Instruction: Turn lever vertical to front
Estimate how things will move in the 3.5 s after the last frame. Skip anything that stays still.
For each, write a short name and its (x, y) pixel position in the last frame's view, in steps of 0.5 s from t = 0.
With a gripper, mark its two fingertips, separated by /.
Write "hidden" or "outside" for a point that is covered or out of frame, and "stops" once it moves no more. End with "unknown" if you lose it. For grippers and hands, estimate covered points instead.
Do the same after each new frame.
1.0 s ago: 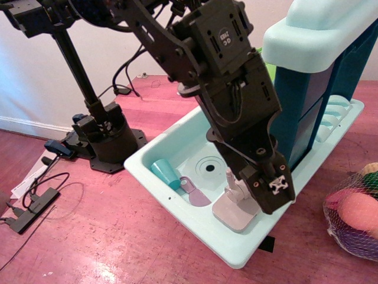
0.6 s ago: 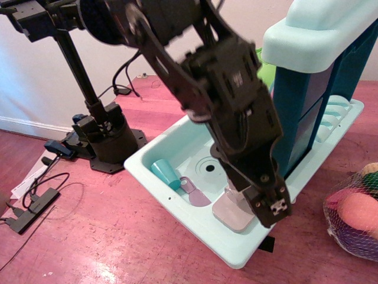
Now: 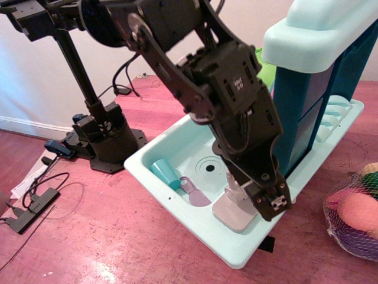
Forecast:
black robot gripper: (266, 217)/(282, 207) (257, 228)/(272, 219) (243, 229)/(256, 222) (233, 220)/(247, 212) (224, 205)/(236, 197) (183, 174)/(192, 165) (146, 138)/(156, 128) (146, 138)/(156, 128)

